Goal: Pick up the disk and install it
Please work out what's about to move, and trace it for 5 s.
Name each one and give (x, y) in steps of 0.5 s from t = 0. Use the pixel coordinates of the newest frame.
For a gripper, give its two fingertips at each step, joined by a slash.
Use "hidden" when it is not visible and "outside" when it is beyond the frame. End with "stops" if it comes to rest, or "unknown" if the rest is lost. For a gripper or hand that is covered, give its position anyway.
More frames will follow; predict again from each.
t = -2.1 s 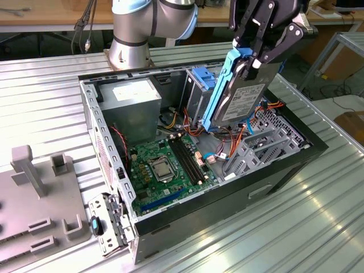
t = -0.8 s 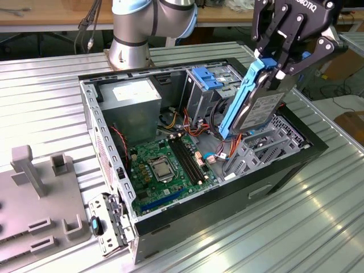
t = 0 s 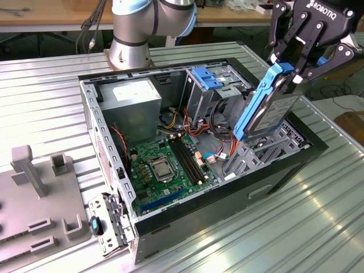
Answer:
hard disk in blue caddy: (276, 101) (280, 104) (284, 107) (288, 109) (288, 110) (287, 111) (287, 112) (286, 113) (285, 114) stops
gripper: (275, 79)/(286, 89) (281, 79)/(292, 89) (286, 84)/(297, 94) (288, 90)/(299, 100) (287, 91)/(298, 101) (287, 92)/(298, 102) (286, 93)/(297, 103) (285, 94)/(296, 104) (285, 95)/(295, 105) stops

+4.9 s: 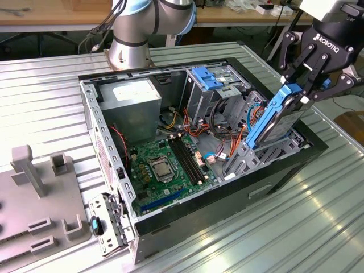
hard disk in blue caddy: (284, 115) (284, 116) (283, 117) (282, 119) (281, 121) (280, 122) (279, 123) (278, 125) (277, 126) (275, 127) (274, 129)
gripper: (284, 96)/(294, 107) (283, 97)/(293, 108) (282, 98)/(293, 109) (281, 100)/(292, 110) (280, 102)/(290, 112) (279, 103)/(289, 113) (278, 105)/(288, 115) (277, 106)/(287, 116) (276, 108)/(286, 118) (275, 109)/(285, 120) (274, 111)/(283, 121)

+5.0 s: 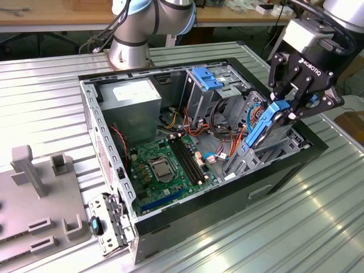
hard disk in blue caddy: (274, 129) (273, 130) (272, 132) (271, 133) (270, 135) (268, 137) (267, 138) (266, 140) (265, 141) (264, 143) (263, 144)
gripper: (274, 111)/(283, 121) (273, 113)/(282, 123) (271, 115)/(281, 125) (270, 117)/(279, 127) (269, 119)/(278, 129) (268, 121)/(276, 130) (267, 122)/(275, 132) (265, 124)/(274, 134) (264, 126)/(273, 135) (263, 128)/(271, 138) (262, 129)/(270, 139)

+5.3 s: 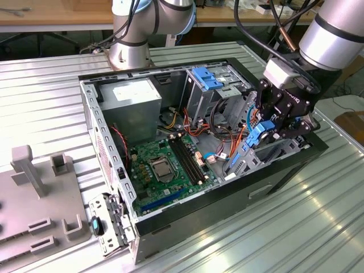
hard disk in blue caddy: (263, 144) (263, 144) (260, 147) (254, 153) stops

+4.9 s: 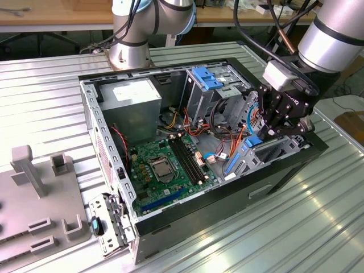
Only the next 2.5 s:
gripper: (265, 135)/(265, 135) (267, 134)/(267, 135) (267, 134)/(267, 134) (269, 132)/(270, 132) (272, 129)/(272, 129) (272, 129)/(272, 129)

